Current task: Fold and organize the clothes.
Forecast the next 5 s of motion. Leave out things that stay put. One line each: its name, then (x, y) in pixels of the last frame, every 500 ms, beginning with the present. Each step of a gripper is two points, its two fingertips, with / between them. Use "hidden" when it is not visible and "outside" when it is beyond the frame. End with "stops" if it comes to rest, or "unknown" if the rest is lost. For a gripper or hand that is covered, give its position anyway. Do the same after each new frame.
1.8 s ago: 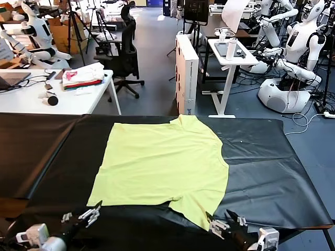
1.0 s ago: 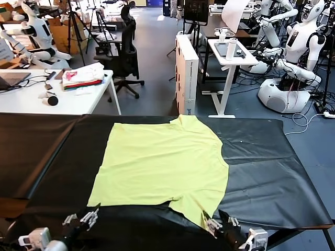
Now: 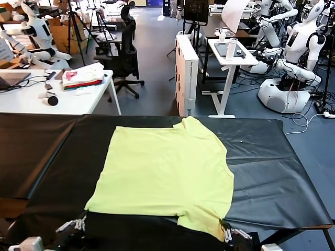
yellow-green T-shirt: (167, 174) (167, 173) (166, 161) (166, 157) (166, 155) (165, 154) (165, 154) (165, 154) (165, 156) (164, 163) (162, 171)
robot's left gripper: (88, 208)/(90, 208) (89, 192)/(91, 191) (93, 171)/(95, 171) (100, 161)/(101, 161) (100, 157)/(102, 157) (99, 158)/(102, 157) (92, 168)/(110, 164) (95, 176)/(114, 173) (104, 176)/(107, 176) (99, 180)/(100, 179) (90, 196)/(92, 196)
robot's right gripper: (219, 215)/(216, 215) (215, 189)/(213, 189) (216, 168)/(214, 168) (210, 156)/(209, 156) (208, 150)/(206, 150) (218, 150)/(203, 152) (233, 166)/(214, 172) (232, 171)/(214, 178) (225, 175)/(223, 176) (233, 188)/(231, 189) (231, 197)/(229, 198)

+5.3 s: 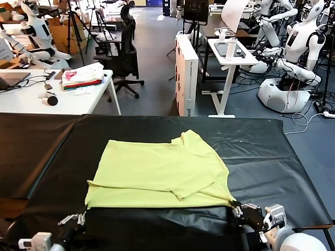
robot's left gripper: (88, 204)/(90, 204) (64, 199)/(88, 196) (74, 172)/(96, 169) (94, 146)/(111, 142) (93, 143)/(109, 139) (96, 142)/(112, 138) (101, 139)/(116, 135) (109, 139)/(112, 139) (110, 138)/(112, 138) (107, 139)/(113, 138) (105, 141)/(117, 139)
robot's right gripper: (235, 197)/(221, 202) (235, 175)/(214, 181) (231, 150)/(213, 154) (216, 137)/(200, 140) (210, 135)/(195, 137) (210, 137)/(195, 140) (208, 138)/(195, 140) (204, 138)/(198, 139) (202, 137)/(201, 137) stops

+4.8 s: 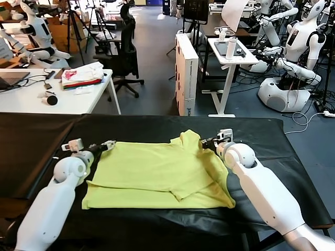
yellow-green T-shirt: (161, 176) (161, 176) (161, 175) (161, 176) (159, 184) stops
robot's left gripper: (103, 142)/(118, 138) (112, 139)/(113, 139) (109, 137)/(110, 137) (104, 142)/(106, 142) (96, 157)/(98, 157) (92, 178)/(94, 178) (87, 188)/(94, 187) (70, 176)/(90, 171) (85, 168)/(103, 163) (90, 169)/(108, 165) (98, 166)/(100, 166)
robot's right gripper: (201, 137)/(200, 137) (202, 135)/(201, 136) (206, 134)/(204, 134) (214, 143)/(213, 143) (218, 168)/(216, 169) (217, 178)/(216, 178) (220, 173)/(212, 176) (231, 157)/(213, 159) (228, 161)/(210, 162) (222, 163)/(211, 163) (219, 163)/(217, 163)

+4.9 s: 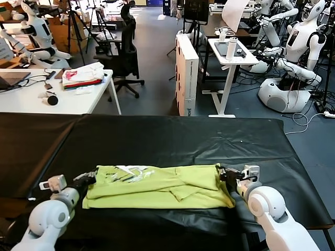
yellow-green T-shirt: (159, 187) (159, 186) (159, 186) (159, 186) (159, 186) (159, 186) (154, 186) (143, 185) (133, 185) (139, 185) (151, 185)
robot's left gripper: (99, 167)/(101, 167) (96, 165)/(97, 165) (82, 167)/(98, 164) (85, 179)/(100, 175) (86, 185)/(100, 181) (95, 188)/(109, 183) (97, 189)/(109, 185) (97, 185)/(99, 185) (65, 177)/(68, 176) (116, 175)/(118, 174) (161, 179)/(163, 178)
robot's right gripper: (218, 163)/(217, 163) (219, 161)/(217, 161) (233, 140)/(214, 144) (249, 145)/(227, 153) (250, 149)/(229, 157) (250, 149)/(228, 157) (247, 149)/(225, 157) (246, 149)/(224, 157) (247, 150)/(225, 156) (256, 157)/(234, 161) (256, 161)/(234, 165)

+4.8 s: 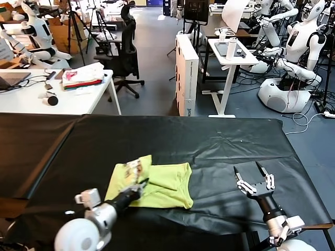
robot's left gripper: (145, 178)/(147, 177) (173, 179)/(175, 179) (176, 181)/(178, 180) (177, 184)/(194, 181) (166, 170)/(183, 166) (139, 165)/(157, 159) (137, 167)/(154, 161) (136, 168)/(153, 163) (123, 164)/(141, 161) (118, 171)/(135, 167) (119, 179)/(135, 175)
robot's right gripper: (257, 160)/(234, 164) (255, 161)/(232, 166) (253, 162)/(231, 167) (241, 162)/(219, 169) (206, 170)/(189, 187) (186, 188)/(177, 212) (182, 200)/(182, 202) (191, 190)/(184, 206) (229, 177)/(209, 187) (252, 174)/(230, 178) (253, 174)/(231, 177)

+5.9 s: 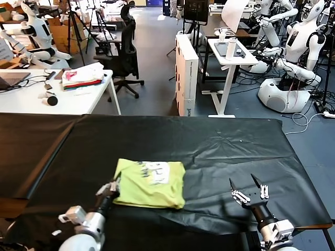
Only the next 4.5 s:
yellow-green T-shirt: (149, 184) (92, 171) (102, 167) (125, 172) (138, 175) (141, 174) (150, 172) (162, 168) stops
robot's left gripper: (125, 174)/(127, 173) (77, 157)/(81, 157) (96, 151)/(99, 151) (165, 166)/(169, 165) (171, 164)/(192, 165) (134, 149)/(156, 149) (122, 150)/(144, 150) (109, 153)/(130, 154) (78, 170)/(100, 170) (62, 203)/(87, 201)
robot's right gripper: (252, 172)/(230, 176) (245, 173)/(224, 177) (247, 175)/(225, 179) (234, 177)/(214, 182) (207, 173)/(190, 176) (181, 168)/(166, 171) (179, 164)/(178, 164) (198, 158)/(190, 159) (239, 152)/(218, 159) (258, 191)/(234, 195)

